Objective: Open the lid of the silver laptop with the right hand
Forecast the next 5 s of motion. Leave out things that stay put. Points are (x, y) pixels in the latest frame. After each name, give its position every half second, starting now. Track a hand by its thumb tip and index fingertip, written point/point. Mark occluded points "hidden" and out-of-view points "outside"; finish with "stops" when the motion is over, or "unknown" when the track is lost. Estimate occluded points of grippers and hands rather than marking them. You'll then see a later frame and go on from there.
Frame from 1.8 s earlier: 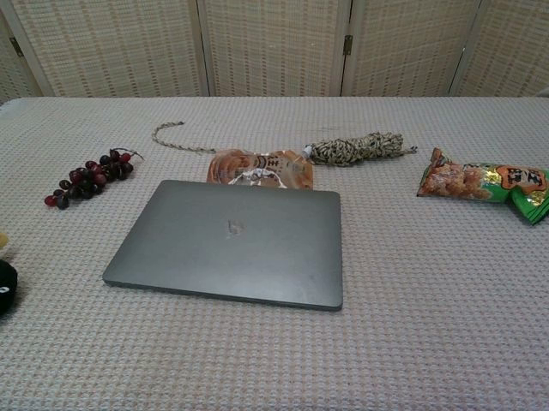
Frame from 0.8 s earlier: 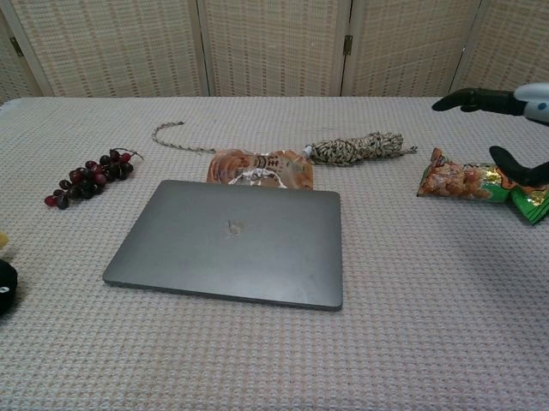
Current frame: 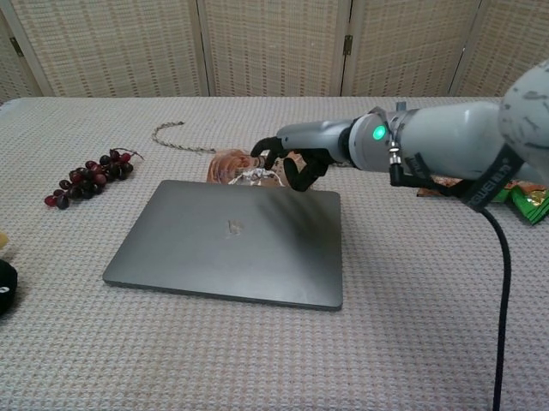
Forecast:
silver laptop: (232, 243) (229, 250) (224, 263) (220, 291) (220, 291) (220, 291) (220, 291) (220, 291) (217, 286) (213, 274) (208, 263)
right robot hand: (287, 160)/(252, 154) (264, 176)/(233, 172) (245, 191)/(215, 188) (256, 199)/(217, 187) (318, 219)/(257, 170) (301, 316)/(213, 245) (248, 362)/(151, 295) (226, 367)/(130, 300) (217, 362)/(122, 298) (198, 343)/(115, 290) (190, 317)/(110, 277)

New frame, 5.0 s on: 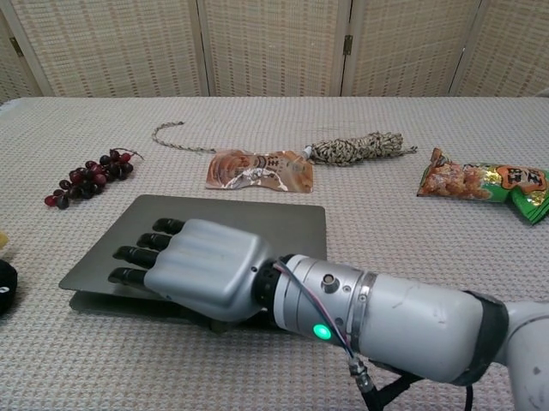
silver laptop: (208, 263) (208, 248) (208, 241) (208, 238) (208, 235) (209, 231) (210, 229) (211, 207) (213, 185) (217, 172) (219, 170)
right robot hand: (190, 317)/(110, 277) (188, 285)/(112, 246) (186, 265)/(112, 224) (188, 260)/(114, 219) (193, 258)/(121, 217) (202, 259)/(133, 218) (213, 229)/(149, 185) (232, 160)/(176, 112) (255, 103)/(208, 58) (282, 68)/(244, 26) (305, 53)/(273, 11)
left robot hand: outside (0, 287)/(3, 229) (0, 317)/(56, 264) (39, 318)/(97, 268) (65, 320)/(125, 271) stops

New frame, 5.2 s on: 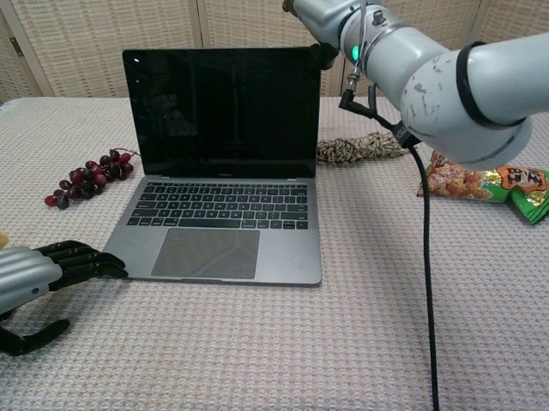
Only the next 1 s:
right robot hand: (313, 48)/(284, 6) (315, 41)/(286, 0) (375, 20)/(347, 0)
left robot hand: (68, 323)/(127, 275) (65, 324)/(126, 275) (42, 278)/(103, 224)

